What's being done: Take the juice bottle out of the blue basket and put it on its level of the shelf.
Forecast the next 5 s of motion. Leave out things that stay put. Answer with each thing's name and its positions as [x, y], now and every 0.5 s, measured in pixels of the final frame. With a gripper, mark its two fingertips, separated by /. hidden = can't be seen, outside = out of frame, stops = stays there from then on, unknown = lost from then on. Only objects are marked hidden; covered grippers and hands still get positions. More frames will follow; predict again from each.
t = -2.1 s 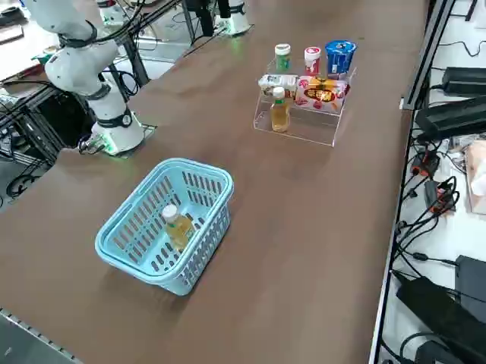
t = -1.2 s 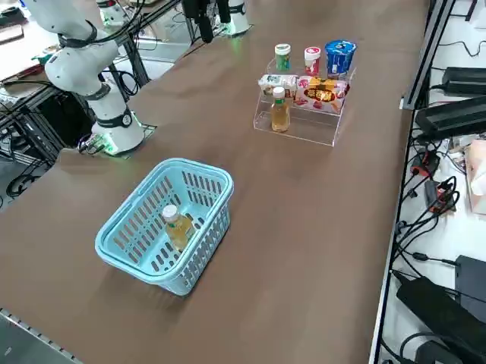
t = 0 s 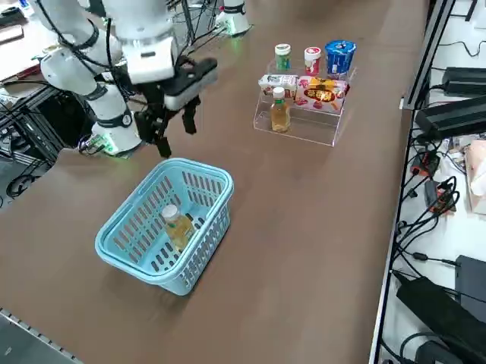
gripper: [166, 156]/[192, 133] [158, 191]/[184, 165] [159, 204]/[184, 178] [162, 209]/[186, 183] [164, 215]/[187, 190] [162, 220]/[186, 195] [165, 223]/[187, 198] [164, 230]/[186, 204] [165, 230]/[187, 206] [166, 232]/[186, 209] [165, 234]/[184, 213]

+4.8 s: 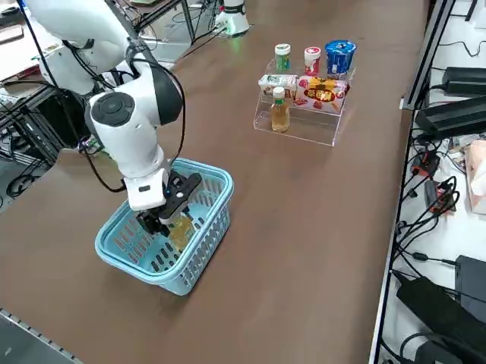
juice bottle with white cap: [178, 228] [178, 228] [178, 228] [179, 228] [180, 225] [180, 222] [173, 203] [173, 177] [200, 146] [227, 115] [256, 109]
gripper: [165, 234]/[185, 211] [166, 234]/[184, 213] [168, 233]/[184, 215] [169, 232]/[183, 216] [170, 232]/[183, 217] [172, 228]/[183, 213] [165, 211]/[175, 194] [157, 178]/[167, 160] [182, 137]/[188, 120] [225, 105]/[223, 91] [264, 97]/[255, 85]

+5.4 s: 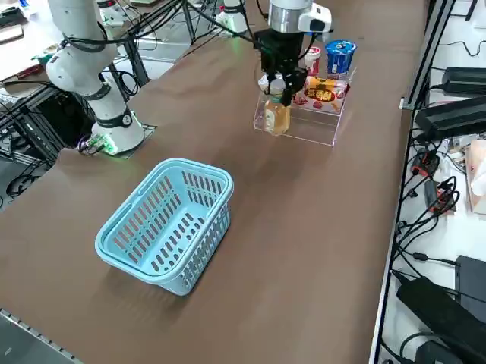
juice bottle with white cap: [277, 111] [292, 108] [308, 105] [309, 110] [311, 114] [312, 118] stops
gripper: [285, 105]/[273, 95] [303, 97]/[289, 90] [315, 98]/[301, 94] [321, 101]/[306, 98] [320, 106]/[306, 103] [320, 111]/[306, 107] [321, 113]/[307, 109] [330, 108]/[306, 103] [327, 97]/[302, 89] [313, 77]/[291, 64] [287, 69]/[278, 50]

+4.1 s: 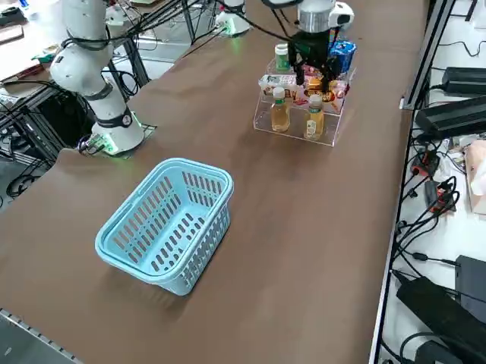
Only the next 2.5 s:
gripper: [325, 92]/[300, 83] [306, 74]/[286, 60] [280, 66]/[276, 46] [246, 66]/[256, 45] [225, 63]/[238, 43] [221, 55]/[236, 37]

